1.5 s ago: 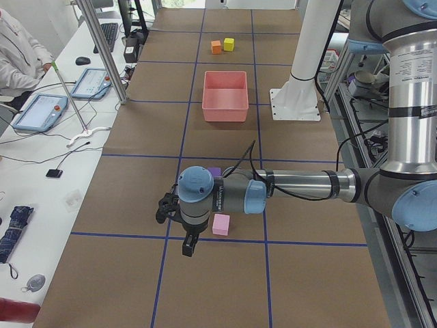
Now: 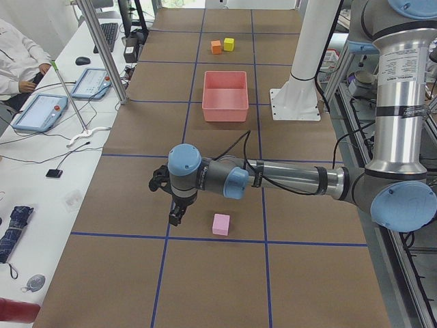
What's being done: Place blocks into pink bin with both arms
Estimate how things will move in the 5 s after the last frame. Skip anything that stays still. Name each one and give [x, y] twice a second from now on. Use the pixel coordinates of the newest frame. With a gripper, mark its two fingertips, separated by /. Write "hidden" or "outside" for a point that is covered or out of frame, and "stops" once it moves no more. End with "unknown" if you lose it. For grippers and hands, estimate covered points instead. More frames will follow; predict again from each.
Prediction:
pink block: [221, 224] [221, 224] [221, 224] [220, 221] [219, 210] [217, 198] hidden hidden hidden hidden [233, 96]
robot's left gripper: [179, 222]/[191, 201] [202, 229]/[209, 208] [215, 234]/[219, 213] [218, 233]/[222, 213] [217, 231]/[220, 217] [213, 204]/[217, 192] [203, 148]/[205, 136] [217, 96]/[216, 85] [236, 83]/[235, 73] [239, 84]/[237, 70] [239, 84]/[237, 70]
robot's right gripper: [222, 2]/outside [223, 2]/outside [224, 3]/outside [224, 3]/outside [224, 3]/outside [224, 3]/outside [223, 4]/outside [219, 8]/[220, 3] [215, 16]/[215, 11] [214, 32]/[214, 27] [215, 42]/[215, 36]

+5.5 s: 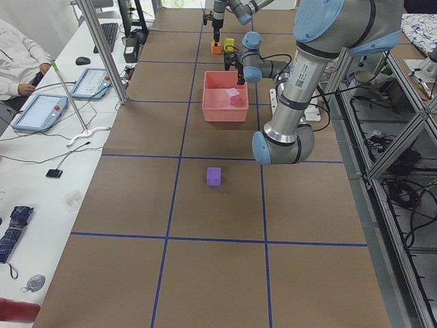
orange block: [216, 47] [216, 47] [213, 46] [210, 45] [208, 46] [212, 56] [215, 69] [217, 86] [218, 96] stops
robot's left gripper: [239, 84]/[237, 69] [239, 84]/[237, 69] [238, 84]/[237, 70] [231, 96]/[233, 81] [217, 126]/[223, 112] [212, 152]/[221, 138] [213, 161]/[222, 146] [214, 176]/[219, 159] [210, 181]/[214, 164] [210, 183]/[214, 167] [210, 183]/[214, 169]
robot's right gripper: [216, 46]/[215, 40] [217, 50]/[216, 43] [217, 51]/[216, 46] [211, 51]/[212, 48] [205, 47]/[208, 44] [208, 56]/[212, 53] [218, 72]/[222, 68] [218, 73]/[224, 67] [214, 65]/[218, 58] [214, 59]/[216, 52] [211, 50]/[212, 43]

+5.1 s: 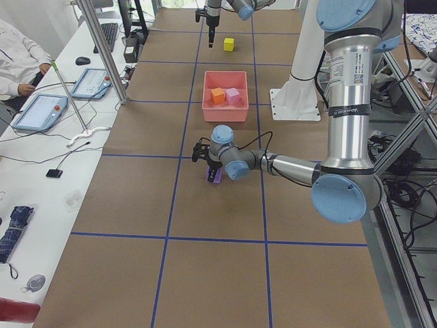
purple block: [215, 174] [218, 145] [221, 125] [225, 106] [224, 107] [223, 109] [223, 109] [223, 109] hidden hidden hidden
yellow block: [229, 44] [229, 44] [229, 44] [229, 44] [229, 44] [229, 44] [229, 44] [229, 44] [225, 45] [219, 45] [214, 45]
robot's left gripper: [210, 180]/[213, 170] [214, 151]/[216, 141] [221, 106]/[221, 96] [228, 91]/[227, 81] [228, 90]/[228, 77] [229, 90]/[229, 77] [230, 92]/[229, 78] [230, 93]/[229, 79] [229, 93]/[229, 79] [223, 114]/[227, 101] [207, 137]/[217, 124]
robot's right gripper: [211, 48]/[211, 40] [214, 40]/[213, 33] [220, 39]/[219, 32] [224, 37]/[224, 31] [221, 39]/[223, 33] [223, 42]/[226, 36] [226, 44]/[228, 38] [228, 48]/[230, 42] [228, 47]/[229, 43] [218, 41]/[220, 38] [213, 47]/[217, 44]

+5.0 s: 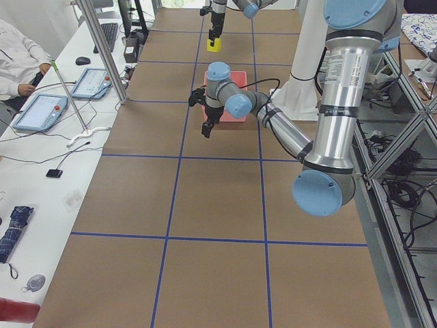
yellow block: [214, 45] [220, 69] [223, 83] [223, 90] stops
robot's left gripper: [207, 137]/[217, 124] [198, 150]/[209, 137] [194, 172]/[204, 157] [186, 189]/[194, 170] [184, 220]/[194, 199] [199, 244]/[209, 220] [204, 245]/[212, 220] stops
robot's right gripper: [213, 47]/[217, 44] [219, 66]/[224, 63] [218, 67]/[225, 61] [209, 48]/[214, 40] [205, 24]/[207, 16] [208, 6]/outside [221, 2]/outside [229, 2]/outside stops

